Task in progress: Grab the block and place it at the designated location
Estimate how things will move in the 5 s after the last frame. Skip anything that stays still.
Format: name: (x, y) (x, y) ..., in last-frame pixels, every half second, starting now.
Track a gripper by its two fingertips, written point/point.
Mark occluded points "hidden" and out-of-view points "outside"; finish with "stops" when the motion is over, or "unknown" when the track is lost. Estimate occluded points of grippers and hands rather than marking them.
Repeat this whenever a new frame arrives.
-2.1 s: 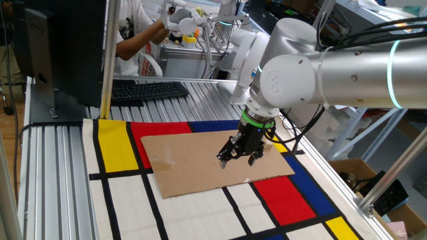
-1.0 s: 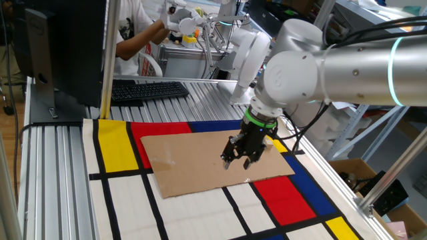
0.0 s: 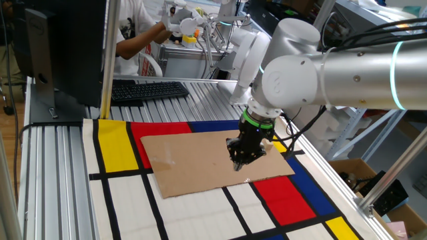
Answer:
gripper: (235, 170)/(235, 170) (235, 171)/(235, 171) (235, 170)/(235, 170) (236, 161)/(236, 161) (242, 148)/(242, 148) (252, 139)/(252, 139) (263, 137)/(263, 137) (266, 135)/(266, 135) (268, 137)/(268, 137) stops

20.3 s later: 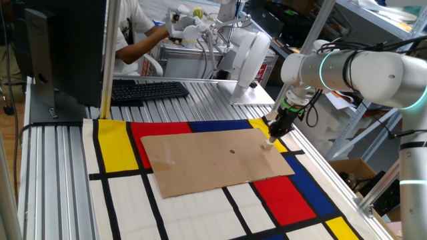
gripper: (272, 141)/(272, 141) (271, 141)/(271, 141) (271, 142)/(272, 142) (269, 141)/(274, 142) (266, 141)/(277, 142) (265, 142)/(277, 142) (265, 143)/(276, 143) (264, 144)/(276, 144) (264, 145)/(275, 145) stops

